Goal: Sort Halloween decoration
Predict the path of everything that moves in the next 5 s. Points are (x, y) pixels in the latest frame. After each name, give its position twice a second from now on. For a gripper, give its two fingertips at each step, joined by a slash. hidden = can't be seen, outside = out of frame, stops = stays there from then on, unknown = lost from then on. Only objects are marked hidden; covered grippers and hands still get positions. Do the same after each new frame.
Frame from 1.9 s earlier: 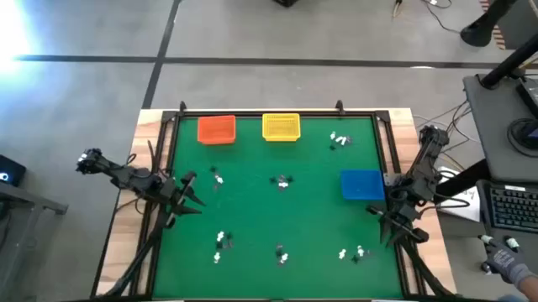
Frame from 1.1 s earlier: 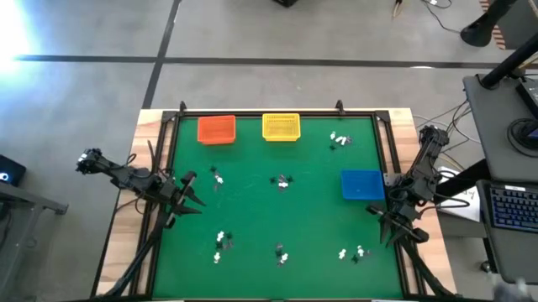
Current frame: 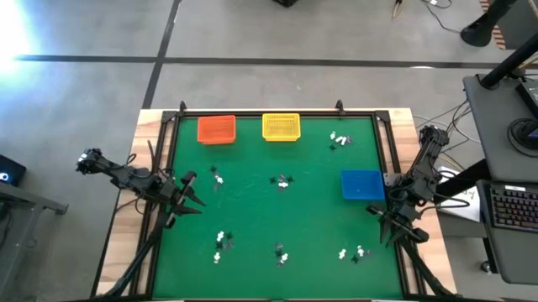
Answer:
robot's left gripper: (205, 208)/(202, 213) (205, 208)/(202, 213) (205, 208)/(202, 213) (205, 208)/(202, 213) (206, 205)/(203, 211) (206, 204)/(204, 209) (207, 202)/(204, 205) (205, 200)/(202, 203) (207, 192)/(205, 196) (211, 184)/(210, 187) (210, 175)/(209, 178)
robot's right gripper: (384, 249)/(380, 247) (381, 247)/(377, 244) (377, 233)/(373, 230) (381, 218)/(377, 215) (371, 190)/(368, 188) (368, 182)/(365, 180) stops

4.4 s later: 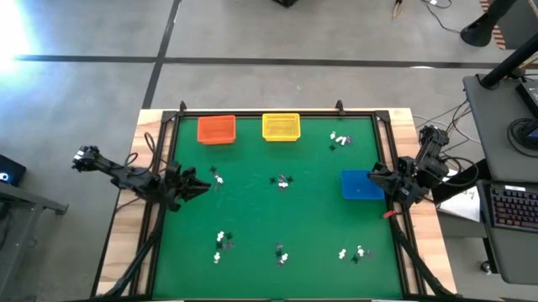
robot's left gripper: (211, 186)/(209, 189) (212, 181)/(211, 184) (207, 162)/(208, 165) (207, 156)/(209, 159) (211, 156)/(214, 161) (218, 164)/(220, 168) (210, 175)/(213, 179) (206, 183)/(210, 187) (208, 179)/(213, 182) (216, 182)/(221, 187) (212, 181)/(216, 187)
robot's right gripper: (365, 184)/(363, 182) (366, 184)/(363, 182) (362, 177)/(361, 175) (363, 179)/(360, 173) (363, 179)/(360, 172) (372, 167)/(369, 160) (381, 147)/(380, 140) (380, 144)/(380, 138) (380, 145)/(379, 138) stops

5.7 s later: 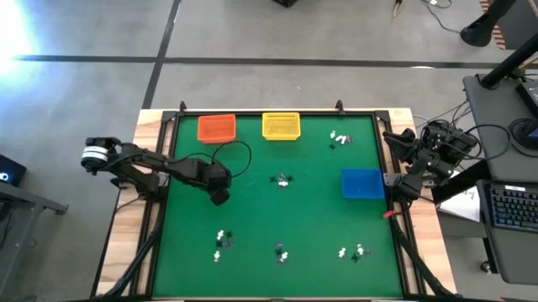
robot's left gripper: (213, 182)/(216, 185) (214, 188)/(214, 188) (214, 189)/(214, 189) (217, 186)/(217, 186) (216, 164)/(216, 164) (211, 137)/(211, 137) (209, 130)/(209, 130) (217, 124)/(217, 124) (220, 127)/(220, 127) (219, 127)/(222, 128) (220, 135)/(222, 137)

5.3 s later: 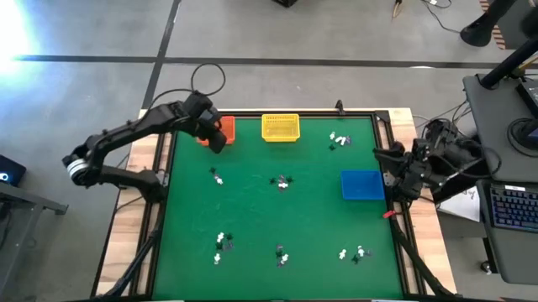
robot's left gripper: (224, 138)/(226, 139) (223, 145)/(224, 147) (220, 154)/(220, 156) (220, 155)/(220, 157) stops
robot's right gripper: (368, 165)/(366, 159) (354, 186)/(353, 181) (346, 196)/(346, 192) (348, 195)/(349, 187) (353, 172)/(356, 164) (347, 192)/(351, 187) (352, 222)/(360, 221) (353, 240)/(363, 237) (357, 250)/(366, 247) stops

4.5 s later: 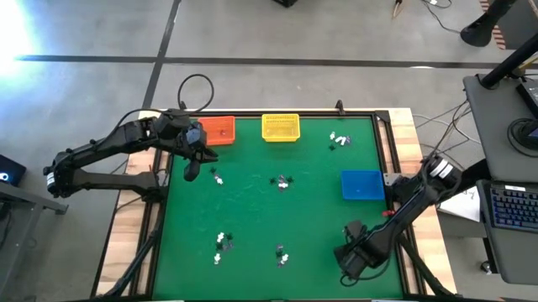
robot's left gripper: (218, 157)/(218, 160) (218, 157)/(218, 160) (217, 157)/(217, 160) (216, 158)/(216, 161) (216, 158)/(216, 161) (217, 157)/(217, 160) (217, 157)/(217, 160) (217, 157)/(217, 160) (217, 158)/(217, 161) (213, 161)/(214, 164) (212, 174)/(212, 177)
robot's right gripper: (356, 251)/(365, 248) (358, 252)/(366, 250) (360, 252)/(361, 251) (363, 248)/(363, 248) (369, 212)/(369, 212) (370, 188)/(370, 188) (369, 185)/(372, 185) (368, 184)/(373, 184) (362, 181)/(367, 181) (351, 173)/(356, 172) (332, 179)/(336, 178)

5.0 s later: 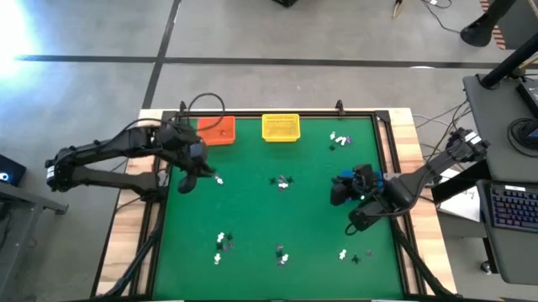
robot's left gripper: (212, 174)/(212, 177) (211, 181)/(210, 184) (217, 171)/(216, 178) (222, 171)/(222, 178) (236, 171)/(236, 178) (250, 165)/(250, 171) (263, 161)/(263, 167) (271, 170)/(270, 176) (270, 173)/(270, 179) (273, 178)/(272, 183) (274, 179)/(273, 183)
robot's right gripper: (332, 179)/(336, 178) (325, 181)/(329, 178) (321, 182)/(326, 179) (322, 177)/(326, 172) (331, 170)/(335, 166) (332, 162)/(336, 157) stops

